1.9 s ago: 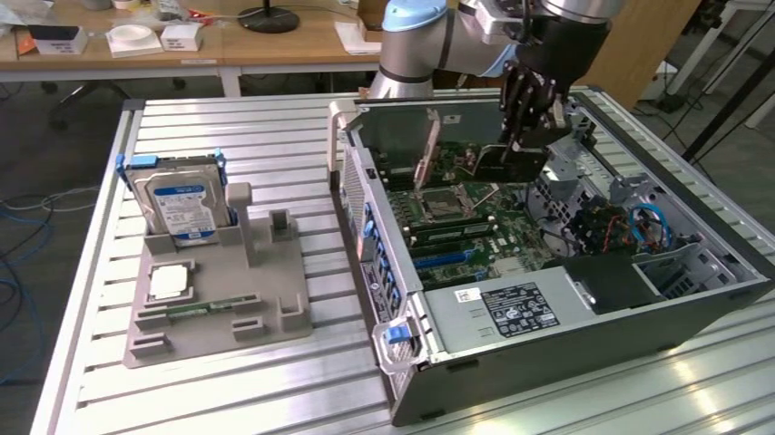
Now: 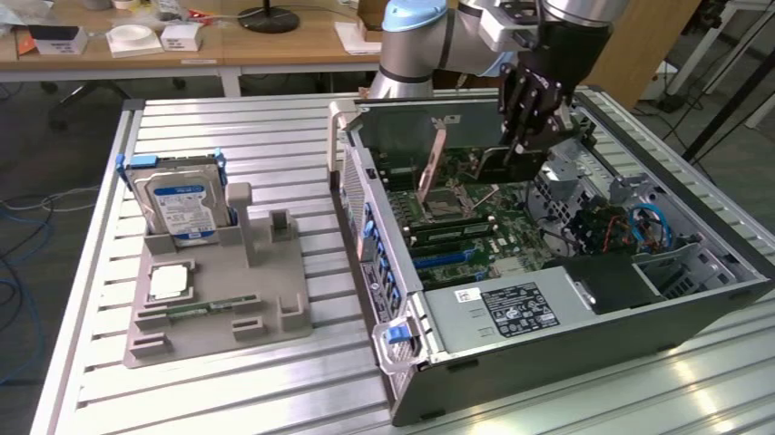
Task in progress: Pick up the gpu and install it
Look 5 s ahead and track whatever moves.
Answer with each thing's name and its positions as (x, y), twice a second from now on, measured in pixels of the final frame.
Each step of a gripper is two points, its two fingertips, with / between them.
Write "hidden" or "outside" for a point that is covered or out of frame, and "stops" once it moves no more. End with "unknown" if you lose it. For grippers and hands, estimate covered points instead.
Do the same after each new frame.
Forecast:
graphics card: (487, 166) (486, 169) (484, 173) (483, 176) stops
gripper: (504, 155)/(510, 163) (503, 157)/(509, 166) (502, 161)/(507, 170) (501, 165)/(506, 173) stops

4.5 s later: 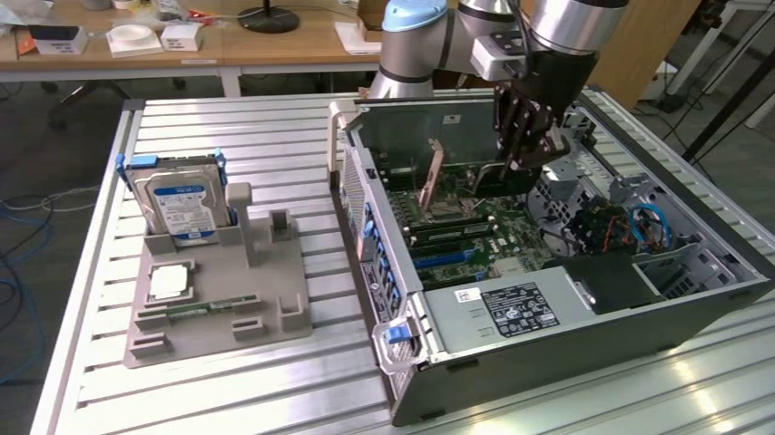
graphics card: (484, 181) (484, 181) (484, 181) (484, 181) (484, 184) (483, 192) (483, 201) (483, 208) stops
gripper: (501, 170)/(506, 178) (501, 170)/(506, 178) (501, 170)/(506, 178) (500, 170)/(506, 179) (500, 173)/(506, 181) (501, 182)/(507, 191) (503, 193)/(509, 202) stops

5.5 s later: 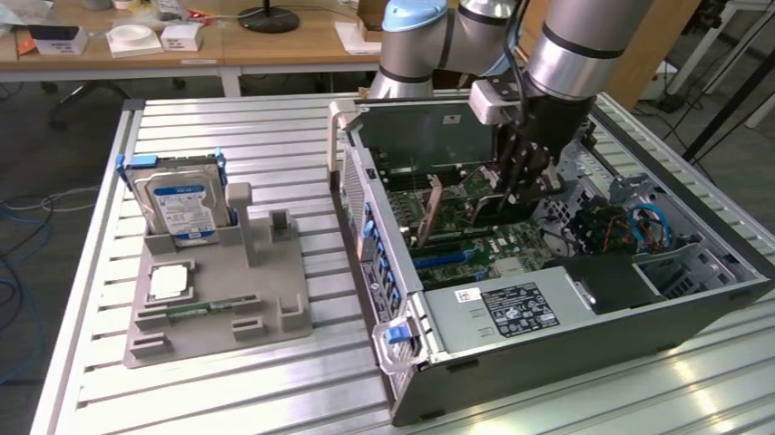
graphics card: (478, 211) (474, 216) (469, 221) (466, 225) (465, 226) (465, 226) (462, 229) (458, 232) (455, 234) (450, 236) (446, 238)
gripper: (498, 201)/(504, 210) (492, 207)/(498, 216) (490, 211)/(495, 221) (486, 215)/(490, 224) (485, 216)/(490, 225) (485, 216)/(490, 225) (483, 219)/(488, 228) (476, 223)/(481, 232) (472, 224)/(476, 233) (465, 226)/(469, 235) (460, 228)/(465, 237)

